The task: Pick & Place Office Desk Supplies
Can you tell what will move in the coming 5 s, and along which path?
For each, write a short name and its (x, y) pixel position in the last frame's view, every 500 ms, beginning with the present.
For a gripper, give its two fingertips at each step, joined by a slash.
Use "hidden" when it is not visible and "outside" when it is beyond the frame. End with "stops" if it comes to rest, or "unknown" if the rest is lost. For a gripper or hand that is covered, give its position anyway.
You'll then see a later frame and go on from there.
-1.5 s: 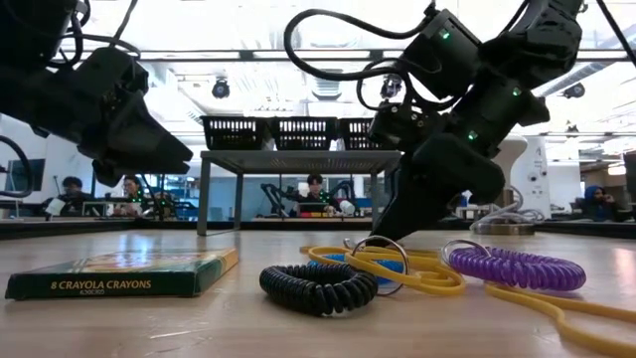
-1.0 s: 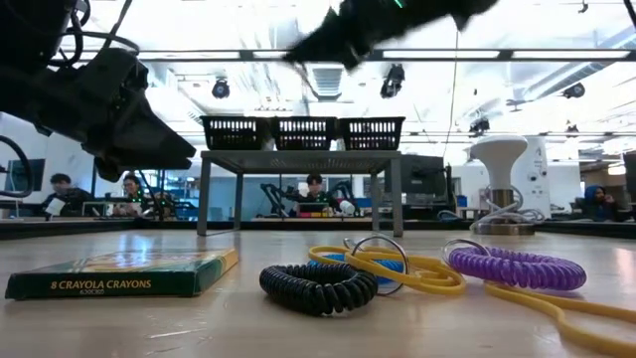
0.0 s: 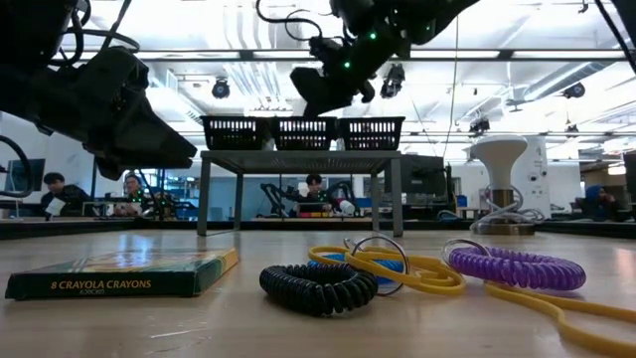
purple coil keychain: (515, 267) (515, 267) (515, 267) (515, 267) (515, 267) (501, 159) (440, 136) (379, 113) (368, 131) (369, 137) (369, 137)
robot's left gripper: (192, 162)/(195, 151) (192, 161)/(195, 151) (200, 145)/(205, 134) (200, 145)/(205, 134) (200, 146)/(204, 134) (199, 146)/(204, 134) (199, 143)/(205, 134) (196, 138)/(206, 133) (197, 139)/(207, 132) (204, 145)/(209, 137) (221, 156)/(219, 150)
robot's right gripper: (306, 117)/(310, 117) (338, 81)/(344, 80) (425, 118)/(408, 134) (511, 187)/(456, 216) (505, 274)/(464, 279) (472, 194)/(469, 195) (378, 53)/(378, 53) (368, 94)/(369, 93) (358, 114)/(364, 112) (369, 80)/(371, 86) (413, 124)/(404, 135)

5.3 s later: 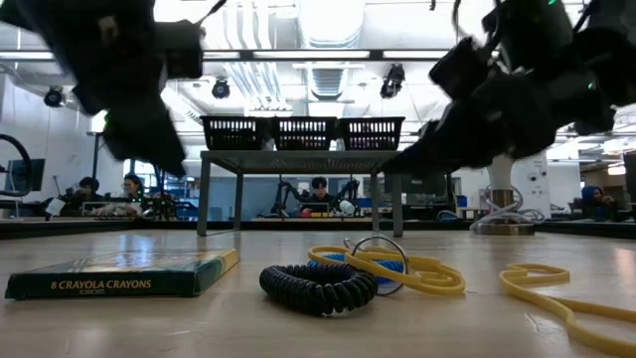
Crayola crayon box: (129, 271) (129, 271) (129, 271) (129, 271) (129, 271) (127, 265) (122, 255) (144, 227) (158, 211) (163, 210) (169, 216)
robot's left gripper: (182, 176)/(180, 160) (121, 252)/(110, 242) (14, 244)/(6, 239) outside (20, 284)/(19, 284) (95, 280)/(95, 280) (108, 270)/(108, 269) (140, 252)/(140, 252) (161, 242)/(161, 241) (173, 228)/(173, 228) (170, 230)/(171, 229)
robot's right gripper: (389, 166)/(383, 169) (316, 205)/(315, 203) (304, 197)/(298, 192) (356, 198)/(329, 215) (283, 234)/(272, 246) (239, 305)/(246, 297) (214, 221)/(227, 228) (197, 166)/(215, 182) (194, 162)/(208, 175) (212, 176)/(208, 177) (265, 174)/(269, 180)

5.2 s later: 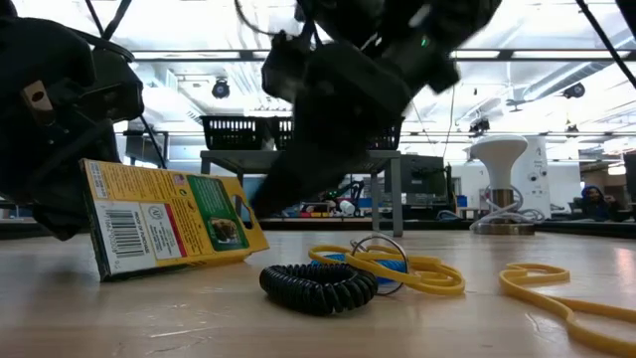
Crayola crayon box: (171, 219) (176, 216) (187, 211) (221, 183) (302, 110) (320, 121) (305, 110) (286, 89) (276, 87) (260, 90) (242, 119)
robot's left gripper: (170, 231)/(170, 230) (175, 220)/(175, 220) (177, 214)/(177, 214) (172, 166)/(172, 165) (226, 111)/(224, 95) (283, 120)/(276, 69) (269, 143)/(251, 81) (285, 107)/(260, 50) (275, 89)/(271, 81) (249, 114)/(247, 109) (270, 74)/(268, 69)
robot's right gripper: (255, 206)/(259, 217) (242, 177)/(240, 197) (216, 197)/(210, 214) (248, 175)/(247, 176) (332, 90)/(331, 87) (351, 105)/(349, 100) (321, 77)/(318, 71) (309, 82)/(305, 72) (310, 84)/(301, 60) (373, 141)/(366, 133) (315, 67)/(323, 99)

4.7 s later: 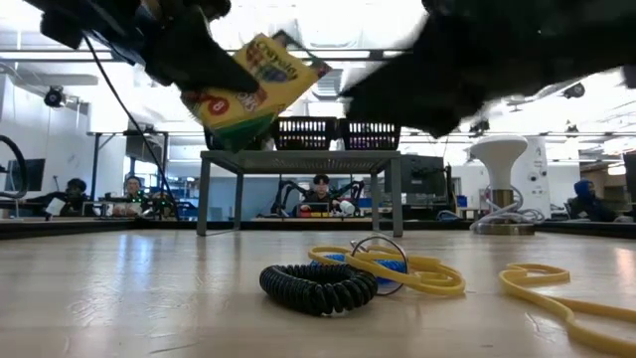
Crayola crayon box: (253, 92) (234, 137) (215, 183) (155, 245) (141, 259) (155, 257) (129, 257) (121, 257) (121, 257) (113, 245) (109, 237)
blue coil keychain: (359, 267) (359, 267) (359, 267) (359, 267) (359, 267) (359, 267) (359, 267) (359, 267) (359, 269) (347, 267) (342, 266)
tangled yellow rubber band: (395, 270) (395, 270) (395, 270) (395, 270) (395, 270) (395, 270) (395, 270) (395, 270) (395, 270) (383, 267) (377, 266)
robot's left gripper: (257, 92)/(255, 88) (270, 72)/(269, 68) (239, 85)/(228, 67) (136, 143)/(101, 129) (82, 237)/(69, 229) (99, 267)/(93, 264) (92, 229)/(84, 224) (76, 231)/(74, 230) (83, 260)/(83, 260) (95, 263)/(95, 263) (97, 260)/(97, 259)
robot's right gripper: (342, 105)/(348, 121) (294, 55)/(302, 86) (289, 57)/(289, 58) (273, 96)/(273, 99) (187, 221)/(178, 202) (178, 266)/(166, 218) (168, 216)/(163, 182) (172, 204)/(161, 172) (183, 271)/(158, 214) (160, 260)/(147, 209) (150, 222)/(147, 180)

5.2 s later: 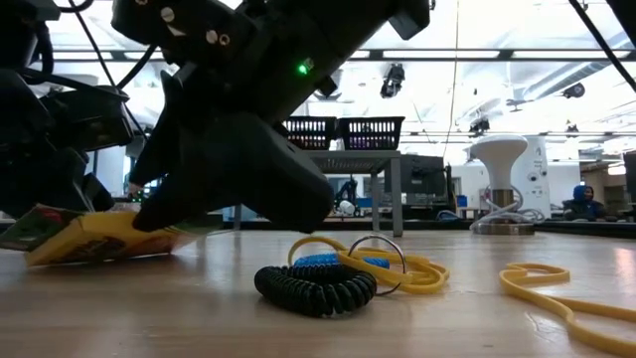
Crayola crayon box: (109, 235) (117, 195) (130, 198) (129, 177) (121, 255) (121, 255) (121, 255) (144, 250) (169, 206) (205, 81) (232, 76)
robot's left gripper: (101, 254)/(100, 254) (112, 232)/(112, 232) (123, 215)/(122, 215) (123, 215)/(123, 215) (132, 190)/(131, 190) (29, 161)/(29, 161) (70, 210)/outside (111, 230)/(82, 253) (143, 193)/(142, 193) (196, 10)/(196, 10) (237, 19)/(237, 19)
robot's right gripper: (150, 220)/(147, 181) (142, 177)/(143, 147) (153, 196)/(147, 165) (144, 148)/(146, 126) (174, 180)/(172, 157) (172, 196)/(176, 187) (242, 191)/(248, 178) (312, 120)/(320, 118) (324, 113)/(328, 111) (362, 140)/(363, 128) (376, 153)/(381, 136)

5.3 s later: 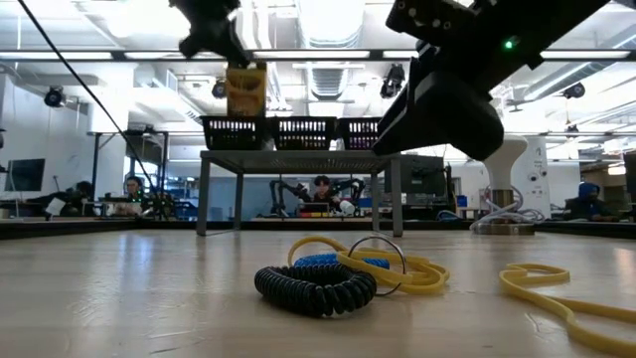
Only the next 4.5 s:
yellow rubber band: (573, 304) (573, 304) (573, 304) (570, 303) (565, 301) (521, 234) hidden hidden (306, 114) hidden
robot's left gripper: (248, 63)/(248, 63) (249, 109)/(248, 111) (250, 67)/(246, 73) (249, 59)/(239, 53) (213, 114)/(204, 107) (211, 123)/(204, 116) (206, 129)/(198, 122) (206, 129)/(199, 123) (210, 126)/(204, 119) (210, 126)/(204, 119)
robot's right gripper: (375, 150)/(380, 130) (398, 106)/(404, 93) (393, 106)/(395, 99) (487, 135)/(429, 158) (586, 326)/(490, 319) (525, 284)/(525, 284) (369, 13)/(369, 14) (308, 27)/(308, 27) (301, 117)/(301, 117) (310, 110)/(313, 110)

